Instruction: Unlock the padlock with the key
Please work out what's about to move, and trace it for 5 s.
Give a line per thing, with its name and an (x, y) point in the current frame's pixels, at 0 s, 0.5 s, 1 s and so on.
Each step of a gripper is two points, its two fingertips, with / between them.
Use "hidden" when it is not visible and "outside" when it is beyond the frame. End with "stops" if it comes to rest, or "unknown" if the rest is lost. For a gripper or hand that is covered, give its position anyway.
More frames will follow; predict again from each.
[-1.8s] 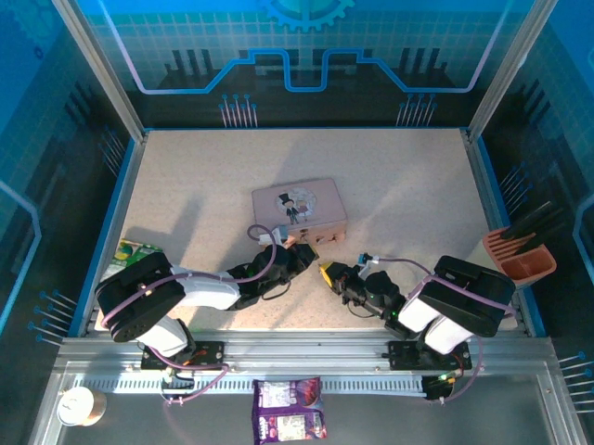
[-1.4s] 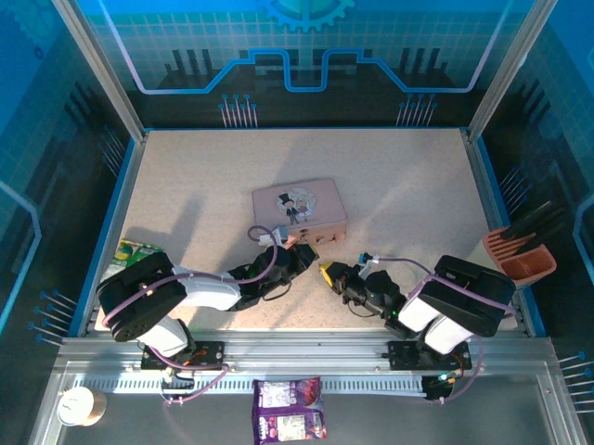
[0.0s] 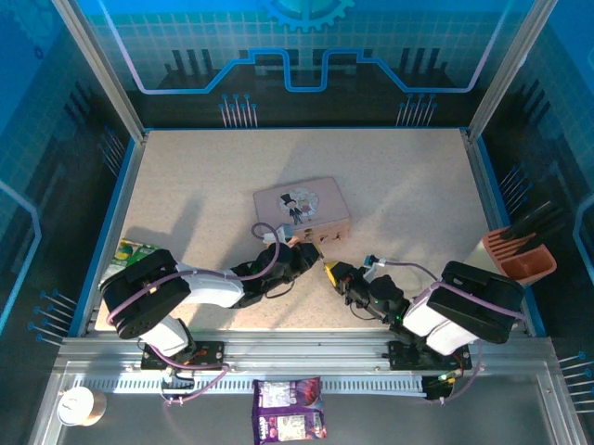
robot's right gripper: (329, 265)/(329, 265) (330, 265)/(330, 266) (328, 265)/(328, 265) (327, 267)/(327, 268) (328, 271)/(328, 271) (329, 270)/(329, 270) (329, 269)/(329, 270) (332, 267)/(332, 268) (340, 273)/(340, 273) stops

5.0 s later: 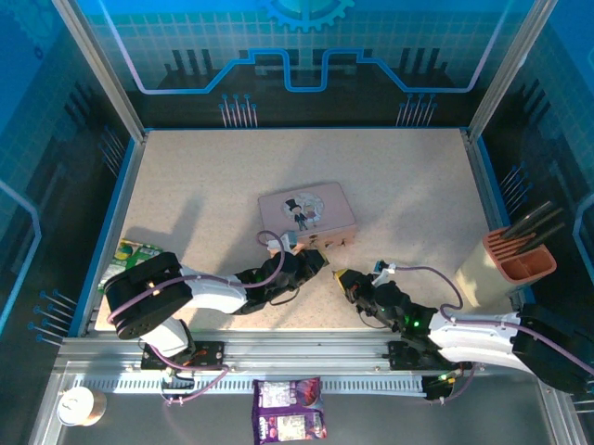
brass padlock: (321, 254) (323, 256) (325, 254) (325, 252) (325, 252) (327, 250) (326, 251) (314, 254) (303, 250) stops
small metal key: (333, 272) (332, 273) (333, 272) (332, 269) (333, 267) (335, 264) (333, 263) (322, 267) (311, 263) stops
robot's left gripper: (322, 256)/(323, 255) (324, 258)/(325, 257) (325, 256)/(327, 255) (325, 254)/(327, 253) (327, 252)/(328, 251) (328, 252)/(329, 251) (330, 253)/(331, 252) (315, 254)/(317, 253) (304, 252)/(306, 250) stops
robot's right gripper: (339, 273)/(339, 273) (337, 273)/(338, 273) (337, 273)/(337, 273) (335, 270)/(335, 271) (340, 264)/(340, 265) (339, 264)/(339, 264) (338, 263)/(338, 263) (337, 249)/(346, 254) (316, 281)/(325, 269) (310, 275)/(314, 268) (311, 270)/(316, 264)

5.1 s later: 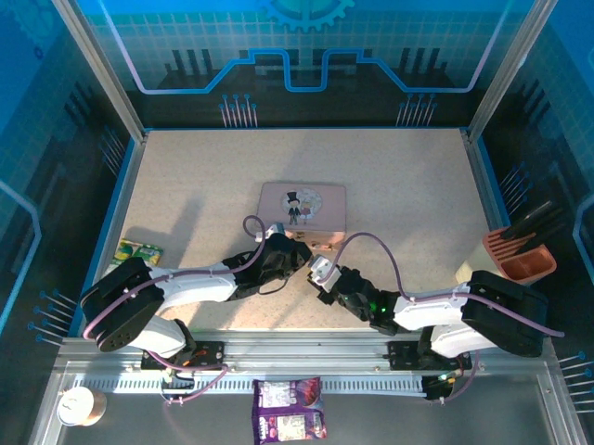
brass padlock: (305, 250) (306, 251) (307, 251) (307, 251) (307, 254) (308, 261) (310, 262) (312, 262) (312, 260) stops
small metal key: (312, 263) (313, 264) (313, 264) (314, 265) (314, 268) (314, 276) (316, 278) (319, 276) (318, 274) stops
robot's left gripper: (307, 252)/(309, 250) (307, 253)/(309, 251) (308, 252)/(309, 251) (309, 253)/(311, 251) (308, 253)/(310, 252) (304, 260)/(309, 257) (273, 244)/(293, 236) (249, 222)/(274, 217) (261, 226)/(285, 222) stops
robot's right gripper: (311, 270)/(317, 264) (314, 266)/(319, 260) (316, 267)/(320, 262) (314, 265)/(318, 262) (314, 265)/(314, 265) (313, 274)/(314, 274) (315, 276)/(316, 276) (323, 272)/(323, 272) (322, 268)/(331, 267) (317, 261)/(329, 255) (314, 264)/(326, 258)

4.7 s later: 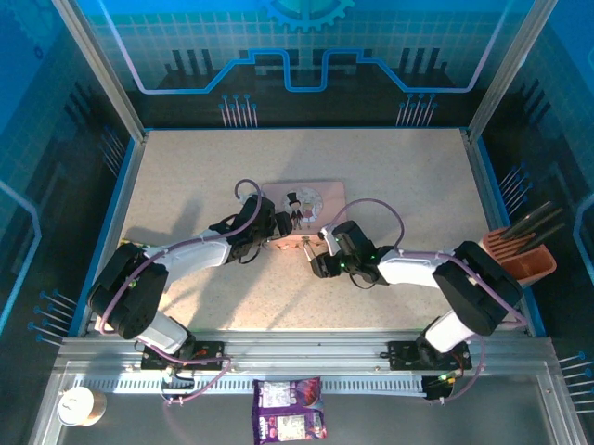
pink tin box: (304, 215) (304, 215) (305, 214) (306, 214) (308, 212) (309, 208) (309, 204) (310, 200) (310, 198) stops
brass padlock: (312, 257) (311, 257) (311, 255) (310, 256) (311, 255) (311, 250) (314, 243) (315, 238) (322, 227) (330, 216) (338, 205)
small metal key: (317, 272) (316, 272) (316, 270) (313, 271) (310, 270) (307, 264) (308, 256) (309, 251) (317, 240) (325, 228) (333, 217)
robot's left gripper: (261, 228)/(285, 222) (261, 229)/(285, 222) (262, 229)/(285, 222) (262, 232)/(286, 223) (267, 236)/(289, 224) (272, 236)/(293, 223) (275, 234)/(295, 221) (277, 230)/(296, 217) (279, 229)/(297, 216) (283, 228)/(301, 215) (284, 227)/(301, 214)
robot's right gripper: (314, 264)/(326, 258) (314, 263)/(326, 258) (316, 262)/(323, 259) (310, 265)/(317, 265) (311, 263)/(318, 265) (310, 254)/(315, 257) (310, 248)/(313, 251) (312, 242)/(315, 245) (321, 236)/(324, 240) (323, 226)/(326, 229) (335, 208)/(337, 212)

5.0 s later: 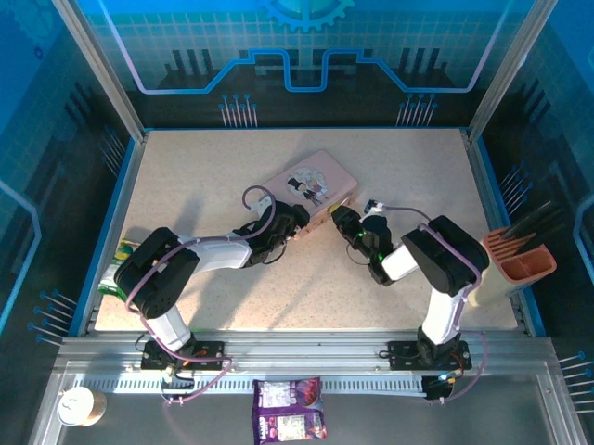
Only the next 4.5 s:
pink tin box: (309, 195) (312, 187) (313, 182) stops
brass padlock: (338, 205) (351, 209) (349, 237) (338, 265) (332, 276) stops
small metal key: (333, 217) (348, 222) (352, 250) (347, 276) (344, 285) stops
robot's left gripper: (284, 227)/(301, 214) (282, 210)/(302, 199) (251, 215)/(279, 209) (223, 237)/(253, 234) (220, 237)/(251, 235) (215, 232)/(248, 232) (200, 200)/(235, 202) (188, 212)/(219, 211) (193, 208)/(224, 208) (193, 208)/(224, 207)
robot's right gripper: (335, 208)/(337, 212) (349, 207)/(355, 209) (352, 247)/(359, 245) (340, 272)/(347, 269) (335, 282)/(344, 276) (332, 265)/(351, 254) (363, 215)/(395, 204) (388, 214)/(420, 210) (384, 210)/(414, 205) (382, 209)/(412, 204)

